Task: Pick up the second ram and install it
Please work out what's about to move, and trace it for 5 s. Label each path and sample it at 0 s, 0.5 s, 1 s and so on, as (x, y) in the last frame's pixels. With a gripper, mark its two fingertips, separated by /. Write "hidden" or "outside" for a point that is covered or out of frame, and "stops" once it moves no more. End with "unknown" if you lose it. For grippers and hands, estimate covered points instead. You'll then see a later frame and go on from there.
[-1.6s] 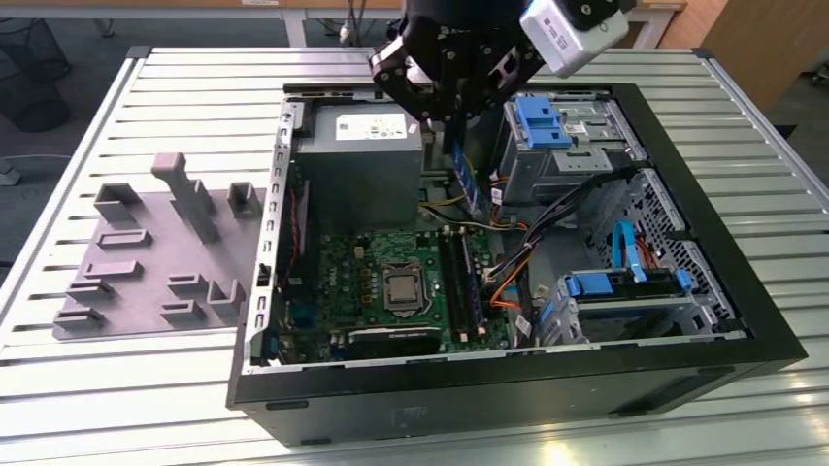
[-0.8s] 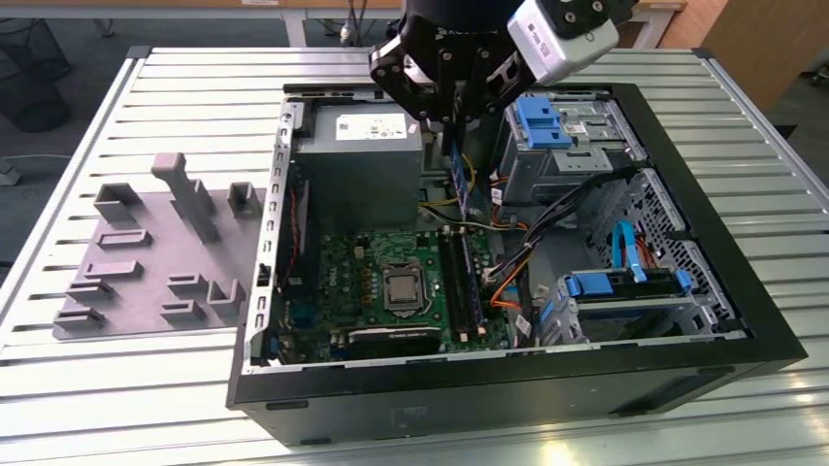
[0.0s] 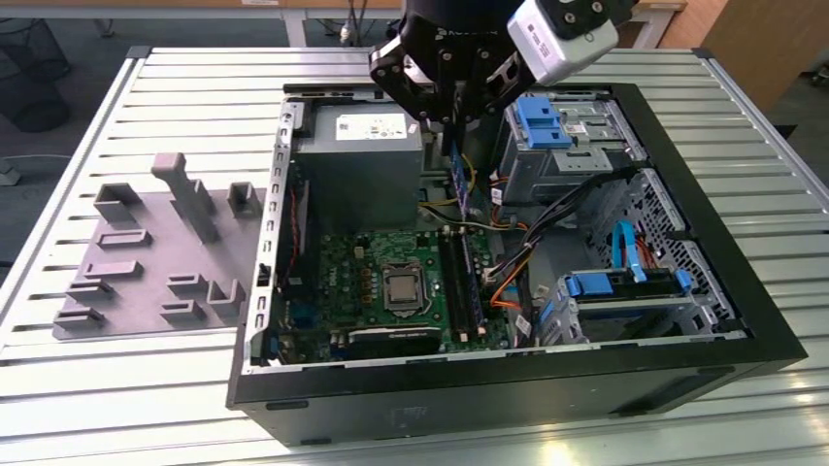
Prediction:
blue RAM stick: (460, 176) (459, 177) (459, 178) (459, 179) (458, 183) (460, 190) (464, 198) (467, 203) (470, 199) (471, 189) (471, 189)
gripper: (452, 160)/(447, 160) (452, 161)/(447, 162) (451, 162)/(447, 162) (451, 163)/(446, 163) (451, 164)/(446, 164) (456, 179)/(451, 179) (459, 184)/(455, 184) (462, 188)/(458, 189) (467, 176)/(462, 176) stops

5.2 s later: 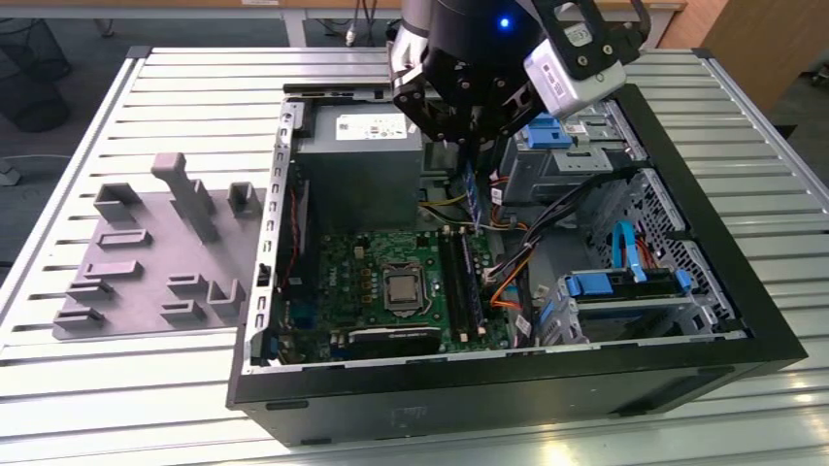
blue RAM stick: (471, 189) (471, 190) (471, 190) (471, 190) (470, 194) (469, 201) (469, 205) stops
gripper: (467, 177)/(462, 177) (467, 177)/(462, 177) (467, 179)/(462, 179) (466, 179)/(462, 179) (466, 182)/(461, 182) (465, 184)/(461, 184) (464, 191)/(460, 191) stops

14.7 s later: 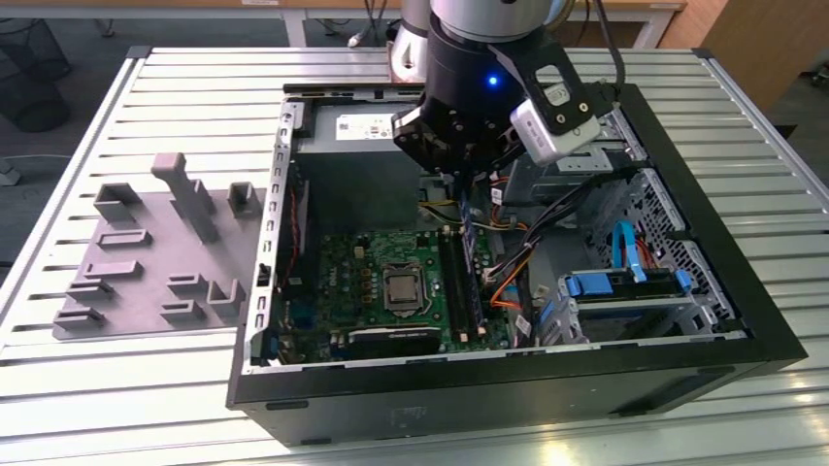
blue RAM stick: (466, 220) (466, 223) (466, 226) (466, 230) (466, 233) (465, 234) (465, 234) (465, 236) (464, 241) (463, 245) (460, 248)
gripper: (463, 204)/(458, 204) (462, 204)/(458, 204) (462, 207)/(458, 207) (462, 211)/(457, 211) (461, 214)/(457, 215) (461, 215)/(457, 215) (461, 215)/(457, 215) (461, 217)/(456, 217) (460, 220)/(456, 221) (457, 224)/(453, 224) (455, 225)/(451, 226)

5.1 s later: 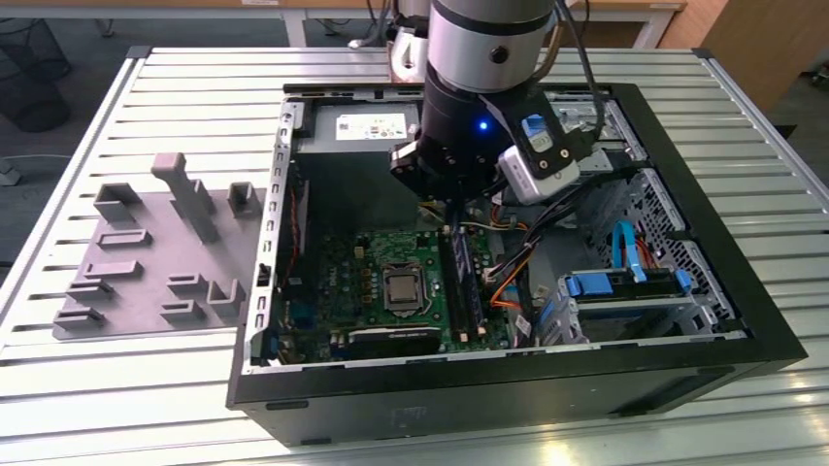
blue RAM stick: (460, 249) (460, 252) (461, 256) (461, 260) (462, 265) (462, 269) (462, 274) (462, 279) stops
gripper: (454, 226)/(451, 227) (454, 232)/(450, 232) (455, 236)/(451, 236) (456, 236)/(452, 236) (456, 239)/(452, 240) (457, 244)/(453, 244) (458, 248)/(455, 248) (459, 251)/(455, 251) stops

